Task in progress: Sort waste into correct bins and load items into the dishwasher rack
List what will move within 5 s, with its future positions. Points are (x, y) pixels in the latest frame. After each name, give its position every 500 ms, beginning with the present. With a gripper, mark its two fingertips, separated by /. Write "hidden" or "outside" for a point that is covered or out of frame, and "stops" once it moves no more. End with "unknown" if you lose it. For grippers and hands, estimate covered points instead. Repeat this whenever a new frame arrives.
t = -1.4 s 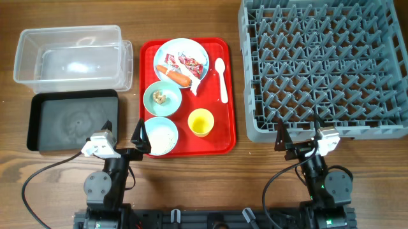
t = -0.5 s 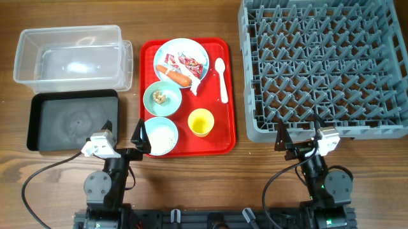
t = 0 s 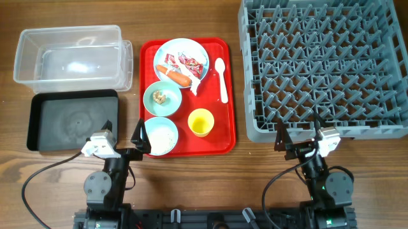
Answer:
green bowl: (162, 99) (162, 99) (162, 99) (162, 99) hidden hidden hidden (89, 111) (87, 103) (129, 91) (160, 94)
brown food scrap: (159, 97) (159, 97) (159, 97) (159, 97) hidden hidden hidden hidden (78, 119) hidden hidden
yellow cup: (201, 122) (201, 122) (201, 122) (201, 123) (202, 126) (205, 130) stops
robot's left gripper: (111, 122)/(141, 120) (111, 122)/(141, 120) (111, 122)/(141, 120) (105, 90)/(138, 84) (161, 93)/(189, 95) (179, 100)/(188, 102) (179, 92)/(179, 92) (100, 103)/(100, 103) (75, 92)/(75, 92) (118, 76)/(118, 76) (185, 101)/(185, 101)
robot's right gripper: (280, 120)/(313, 114) (284, 121)/(322, 102) (256, 82)/(285, 76) (251, 78)/(278, 72) (251, 78)/(278, 72) (252, 78)/(277, 73) (253, 80)/(276, 75) (253, 82)/(276, 77) (253, 82)/(276, 77) (252, 79)/(277, 73) (252, 79)/(277, 73)

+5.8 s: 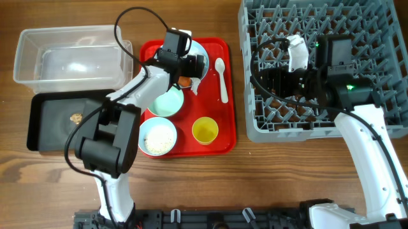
red wrapper: hidden (186, 64) (186, 64) (186, 64) (185, 65) (178, 69) (145, 71) (111, 72) (91, 73) stops
twisted white paper strip: (189, 74) (190, 73) (128, 75) (66, 78) stops
crumpled white napkin: hidden (189, 54) (184, 53) (180, 52) hidden (176, 53) (136, 56) (96, 59) (73, 61) stops
robot's left gripper: (174, 58)/(201, 63) (187, 64)/(187, 64) (104, 28)/(104, 28) (61, 45)/(85, 28) (173, 46)/(199, 52) (185, 55)/(185, 55) (90, 27)/(90, 27) (54, 42)/(84, 27) (151, 98)/(184, 96) (165, 129)/(188, 127) (176, 138)/(178, 138)

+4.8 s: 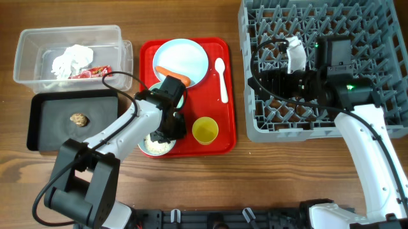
light blue bowl: (157, 136) (142, 127) (122, 114) (92, 96) (89, 93) (120, 99) (155, 86) (167, 100) (164, 131) (166, 137) (167, 136)
white rice: (159, 139) hidden hidden (91, 126) (94, 124) stops
robot's left gripper: (172, 139)/(180, 137) (180, 134)/(180, 134) (121, 106)/(121, 106) (89, 91)/(89, 91) (79, 86)/(79, 86) (112, 90)/(112, 90) (168, 93)/(168, 93) (190, 113)/(190, 113) (179, 134)/(179, 134) (182, 130)/(199, 129) (189, 119)/(206, 120)

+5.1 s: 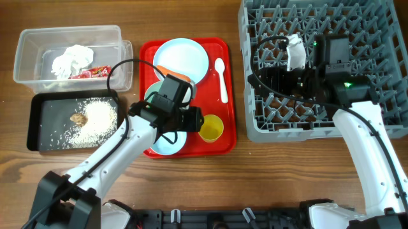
green bowl: (163, 98) (163, 98) (163, 98) (163, 98) (163, 98) (163, 98) (163, 98) (163, 98) (167, 92) (180, 72) (192, 53)
yellow cup: (210, 128) (213, 125) (196, 95) (201, 77) (217, 68) (239, 65) (278, 103) (268, 116) stops
robot's left gripper: (190, 120)/(204, 121) (201, 125)/(201, 125) (176, 81)/(176, 81) (173, 84)/(173, 84) (173, 85)/(173, 85) (173, 84)/(173, 84) (141, 101)/(149, 96) (137, 103)/(146, 98) (136, 105)/(148, 98) (113, 111)/(126, 100) (108, 118)/(131, 98)
robot's right gripper: (249, 78)/(274, 74) (249, 79)/(274, 75) (238, 79)/(254, 69) (207, 101)/(208, 80) (192, 98)/(196, 82) (247, 72)/(260, 67) (281, 107)/(301, 109) (256, 93)/(283, 96) (197, 60)/(223, 55) (177, 98)/(188, 99) (205, 63)/(205, 63)

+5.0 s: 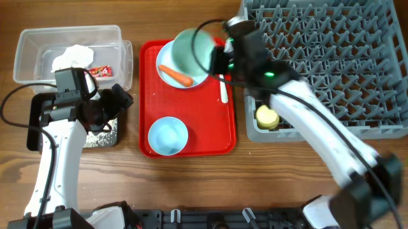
green bowl: (193, 52) (274, 13) (277, 24) (265, 36) stops
light blue bowl: (168, 136) (168, 136) (168, 136) (168, 136) (168, 136) (168, 136) (200, 112) (254, 73) (295, 45) (280, 69) (267, 85)
robot's right gripper: (213, 53)/(213, 53) outside (284, 23)/(286, 23) (238, 32)/(260, 22) (175, 105)/(202, 95) (184, 131)/(194, 131) (184, 135)/(188, 135) (190, 132)/(191, 132) (316, 48)/(316, 48) (281, 62)/(281, 62) (233, 49)/(259, 36)

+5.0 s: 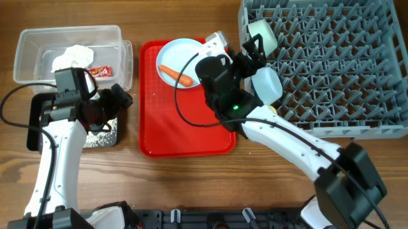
light blue plate: (184, 63) (184, 63) (184, 63) (184, 63) (192, 77) (203, 95) (207, 102) (207, 102) (190, 101) (186, 101) (186, 101)
carrot: (176, 76) (176, 76) (176, 76) (176, 76) (182, 83) (190, 92) (193, 95) (195, 94) hidden hidden hidden
robot's left gripper: (108, 117)/(130, 98) (108, 118)/(130, 98) (108, 117)/(130, 98) (108, 117)/(130, 98) (108, 117)/(130, 98) (108, 117)/(130, 98) (141, 83)/(167, 78) (190, 95)/(204, 100) (166, 98)/(173, 100) (78, 106)/(84, 99) (81, 118)/(86, 103)
robot's right gripper: (233, 49)/(259, 36) (178, 92)/(208, 73) (161, 75)/(185, 59) (175, 82)/(194, 71) (178, 109)/(196, 106) (169, 110)/(189, 104) (263, 66)/(296, 68) (269, 70)/(302, 72) stops

